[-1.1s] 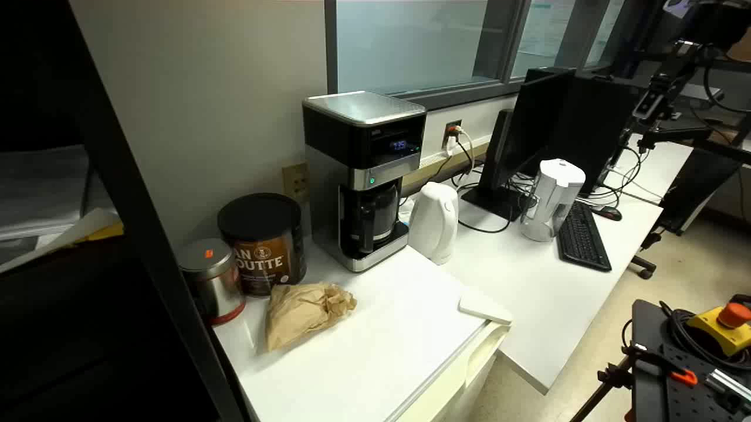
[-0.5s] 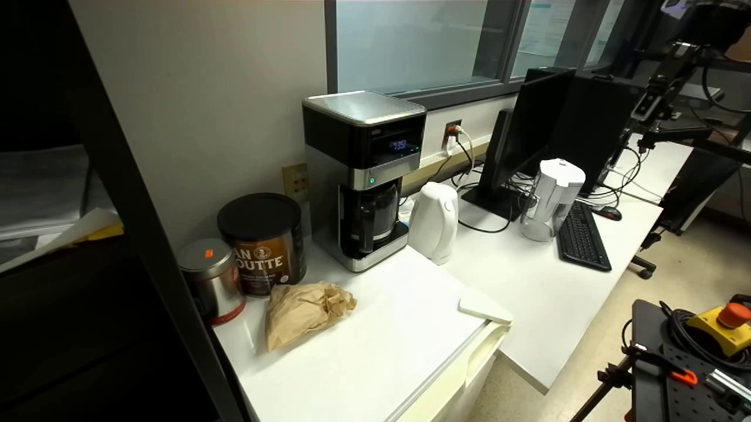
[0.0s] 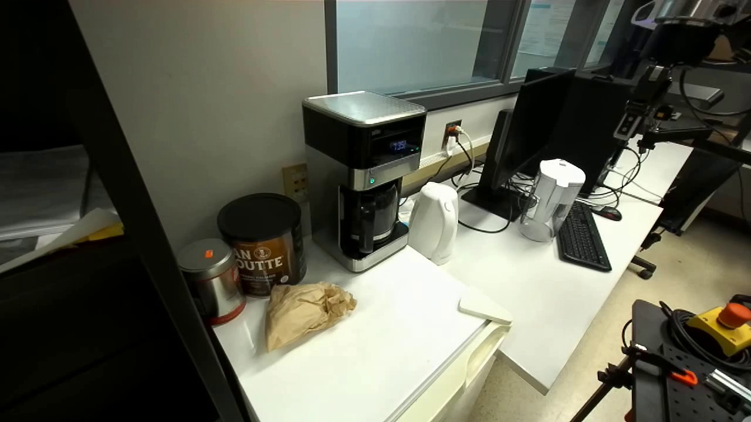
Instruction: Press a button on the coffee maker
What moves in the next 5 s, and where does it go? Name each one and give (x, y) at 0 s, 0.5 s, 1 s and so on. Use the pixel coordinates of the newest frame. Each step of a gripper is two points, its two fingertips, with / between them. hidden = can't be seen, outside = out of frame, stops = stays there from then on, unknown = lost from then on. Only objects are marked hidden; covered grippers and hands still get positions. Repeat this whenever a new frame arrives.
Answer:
gripper: (628, 138)/(620, 140) (593, 144)/(588, 152) (550, 157)/(550, 158) (509, 161)/(509, 162) (480, 160)/(480, 160) (458, 160)/(458, 160) (436, 161)/(436, 161) (422, 161)/(421, 162) (419, 163)/(419, 163) (424, 164)/(424, 165) (437, 163)/(437, 164)

